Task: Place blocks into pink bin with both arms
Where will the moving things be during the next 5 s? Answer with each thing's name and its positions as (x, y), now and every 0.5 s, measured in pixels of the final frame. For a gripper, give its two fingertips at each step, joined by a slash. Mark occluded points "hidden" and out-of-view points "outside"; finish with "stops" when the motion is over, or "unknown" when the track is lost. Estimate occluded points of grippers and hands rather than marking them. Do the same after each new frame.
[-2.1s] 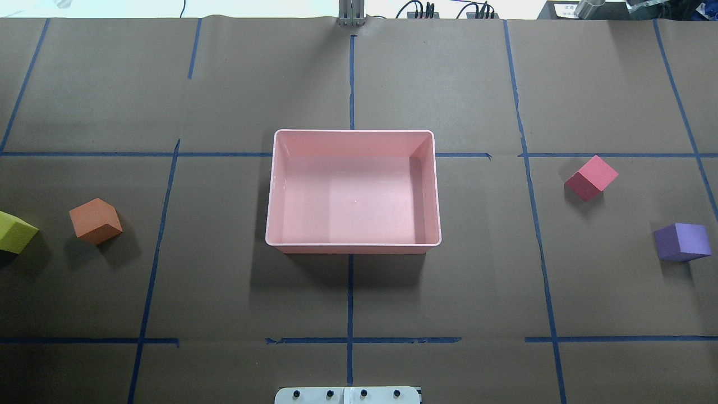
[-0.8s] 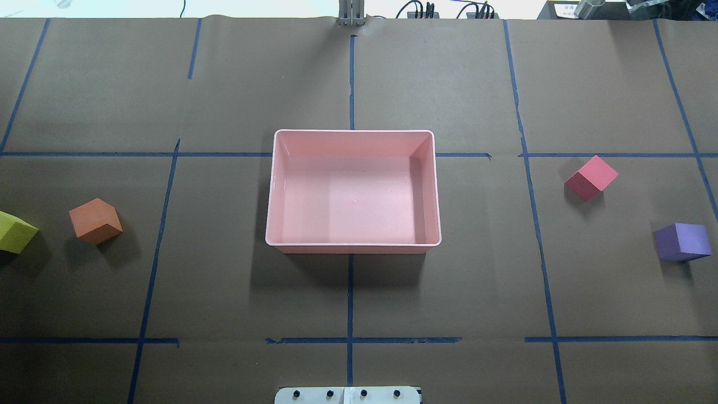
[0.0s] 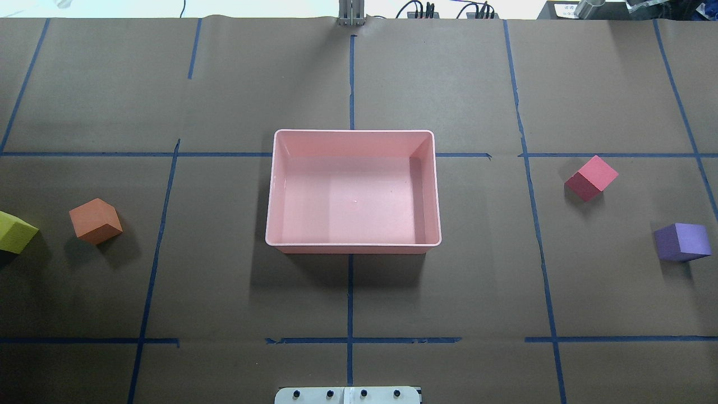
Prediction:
yellow block: (13, 232) (13, 232) (13, 232) (18, 223) (25, 208) (51, 145) (196, 167) (273, 199) (306, 201) (321, 199) (321, 199)
robot's left gripper: outside outside outside/(9, 234) outside/(17, 235) (8, 198)/(26, 209) (41, 137)/(66, 145) (180, 162)/(207, 163) (266, 196)/(294, 194) (268, 188)/(317, 184) (252, 189)/(300, 187) (244, 186)/(292, 187)
robot's right gripper: outside outside outside outside outside outside outside outside outside outside (631, 160)/(657, 137)

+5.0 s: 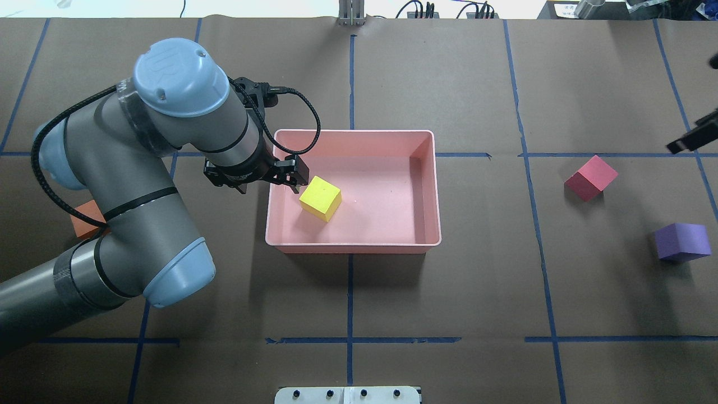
pink-red block: (591, 178) (591, 178) (591, 178) (588, 177) (575, 168) (534, 160) (475, 176) (413, 197) (395, 189) stops
robot's left gripper: (244, 187)/(293, 187) (243, 184)/(291, 184) (242, 184)/(291, 184) (235, 179)/(283, 179) (170, 151)/(217, 161) (81, 151)/(124, 171) (49, 168)/(87, 192) (51, 172)/(85, 198) (62, 174)/(88, 202) (69, 182)/(91, 213) (82, 203)/(102, 234)
robot's right gripper: (636, 158)/(662, 135) (604, 182)/(629, 158) (592, 186)/(617, 164) (583, 185)/(602, 169) (568, 172)/(588, 161) (527, 159)/(553, 156) (451, 167)/(482, 172) (401, 177)/(448, 188) (408, 182)/(460, 189) (421, 183)/(472, 189) (427, 185)/(479, 190)

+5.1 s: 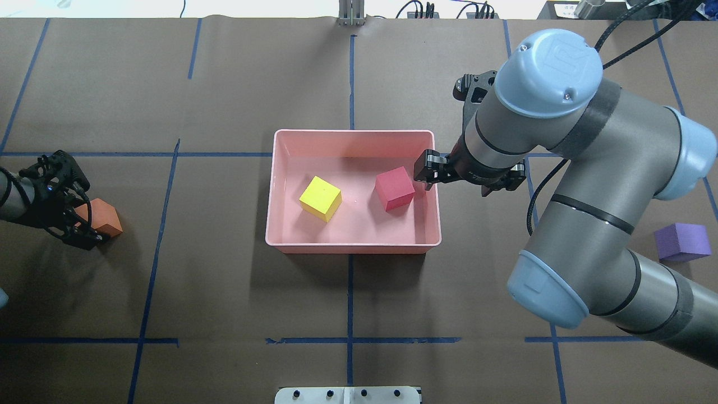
orange block: (95, 221) (100, 225) (144, 164) (232, 159) (313, 161) (348, 178) (366, 196) stops
robot's left gripper: (84, 206)/(103, 236) (99, 212)/(112, 231) (132, 158)/(150, 174) (215, 136)/(243, 143) (304, 156)/(337, 157) (323, 161)/(374, 160) (322, 161)/(373, 160) (319, 162)/(371, 161) (314, 164)/(365, 163) (314, 163)/(365, 162) (296, 157)/(347, 160)
robot's right gripper: (428, 185)/(479, 191) (432, 183)/(484, 186) (482, 166)/(532, 160) (593, 151)/(637, 134) (688, 173)/outside outside outside (703, 227)/outside (679, 241)/outside (670, 249)/(709, 245) (661, 243)/(687, 239)

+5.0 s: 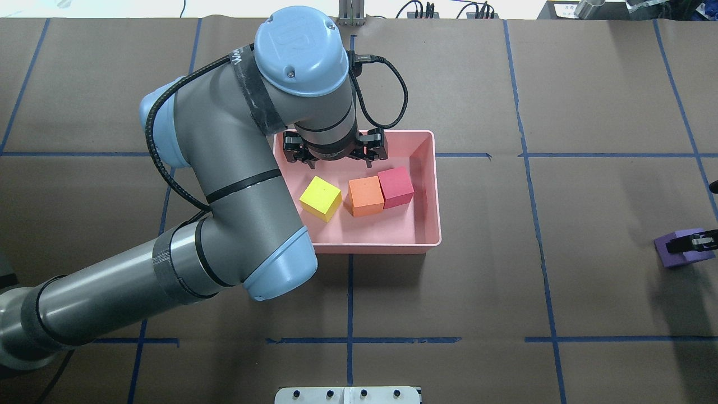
purple block: (683, 247) (644, 216) (592, 191) (518, 177) (427, 194) (380, 208) (361, 224) (356, 227) stops
robot's left gripper: (300, 159)/(352, 161) (184, 119)/(235, 134) (0, 78)/(49, 99) outside outside outside outside outside outside outside outside
robot's right gripper: (663, 244)/(689, 240) (622, 212)/(650, 208) (557, 166)/(590, 164) (477, 167)/(512, 169) (399, 188)/(433, 192) (361, 190)/(400, 195) (378, 181)/(428, 185) (467, 141)/(518, 138) (585, 114)/(631, 100) (708, 140)/outside outside

